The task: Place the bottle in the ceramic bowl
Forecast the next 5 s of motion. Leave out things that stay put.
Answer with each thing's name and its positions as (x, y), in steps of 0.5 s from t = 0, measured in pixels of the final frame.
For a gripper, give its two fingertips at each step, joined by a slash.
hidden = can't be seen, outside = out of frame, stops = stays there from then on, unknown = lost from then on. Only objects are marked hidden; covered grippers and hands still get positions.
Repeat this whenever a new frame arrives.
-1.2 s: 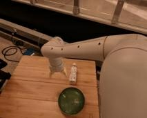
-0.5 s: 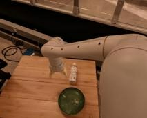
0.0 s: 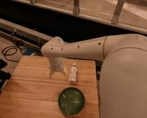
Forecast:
robot's right gripper: (52, 77)/(66, 76) (52, 77)/(66, 76) (52, 77)/(66, 75) (57, 68)/(71, 66) (62, 65)/(75, 64) (64, 66)/(77, 66) (68, 70)/(79, 70) (68, 70)/(79, 71) (70, 73)/(81, 74) (71, 75)/(79, 76) (75, 75)/(75, 75)

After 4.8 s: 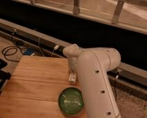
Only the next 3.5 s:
small white plastic bottle: (73, 74) (74, 71) (81, 70) (87, 75) (87, 76) (85, 80) (82, 87) (78, 94)
robot's right gripper: (73, 76)/(76, 76) (75, 72)/(76, 72) (82, 69)/(83, 69) (89, 77)/(90, 77) (88, 77)/(89, 77) (84, 82)/(85, 82) (78, 90)/(79, 91) (75, 95)/(77, 95)

